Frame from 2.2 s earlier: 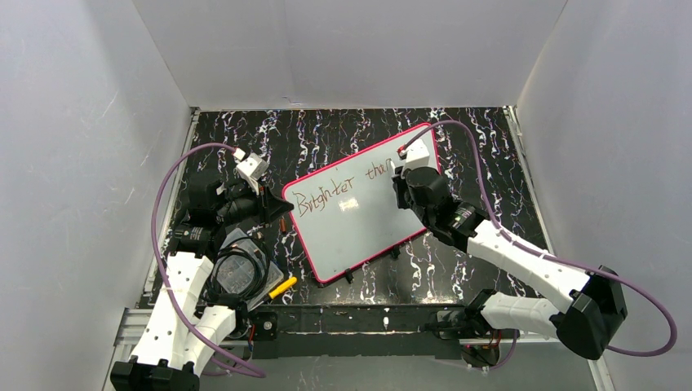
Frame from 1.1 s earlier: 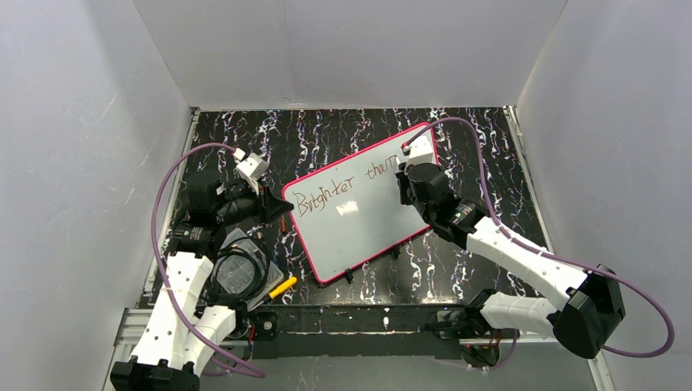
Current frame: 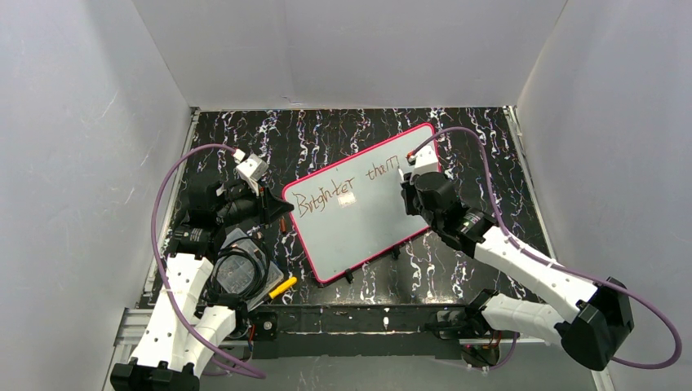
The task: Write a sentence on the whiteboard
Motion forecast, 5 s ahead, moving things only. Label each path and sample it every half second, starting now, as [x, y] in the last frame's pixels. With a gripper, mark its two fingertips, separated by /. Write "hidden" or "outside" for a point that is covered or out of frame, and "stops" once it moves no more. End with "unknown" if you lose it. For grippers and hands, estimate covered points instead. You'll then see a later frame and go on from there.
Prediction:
white marker pen: [407, 185] [407, 185] [408, 187] [409, 189] [402, 199] [382, 217] [381, 216] [383, 219] [385, 217] [383, 212] [382, 212]
robot's right gripper: [405, 190]/[407, 190] [407, 189]/[409, 188] [415, 187]/[417, 186] [419, 184]/[421, 184] [392, 206]/[394, 205] [379, 221]/[381, 220] [377, 220]/[379, 219] [381, 228]/[383, 227] [383, 222]/[384, 221] [381, 215]/[383, 214] [380, 215]/[381, 214]

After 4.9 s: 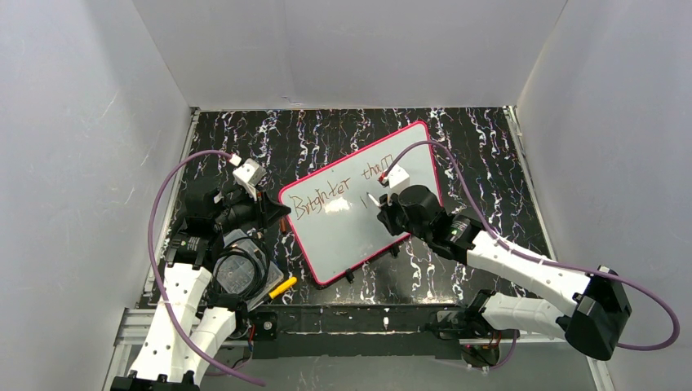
white marker pen: [382, 208] [383, 229] [384, 226] [384, 220] [384, 218] [383, 215] [384, 221] [385, 222] [387, 222] [388, 217] [387, 213]
robot's right gripper: [380, 214]/[382, 213] [379, 237]/[381, 236] [382, 230]/[383, 228] [382, 225]/[384, 224] [385, 222]/[386, 222] [383, 219]/[384, 218] [382, 226]/[384, 225] [384, 227]/[385, 226] [387, 226]/[389, 225] [388, 218]/[390, 217] [387, 216]/[389, 215]

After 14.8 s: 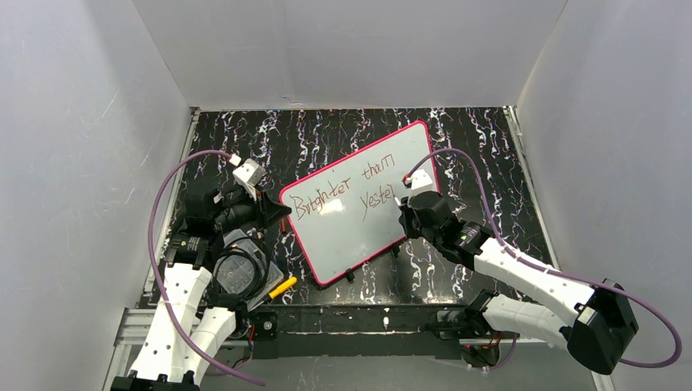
white marker pen: [404, 213] [402, 206] [405, 204] [410, 200] [409, 201] [409, 203] [408, 207] [407, 198] [407, 196] [410, 203] [413, 203]
robot's right gripper: [402, 217]/[404, 217] [401, 210]/[403, 210] [404, 207]/[406, 206] [407, 202]/[409, 202] [408, 206]/[409, 206] [406, 208]/[408, 207] [407, 214]/[408, 214] [407, 205]/[409, 204] [406, 199]/[408, 198] [409, 211]/[410, 210] [413, 207]/[415, 207]

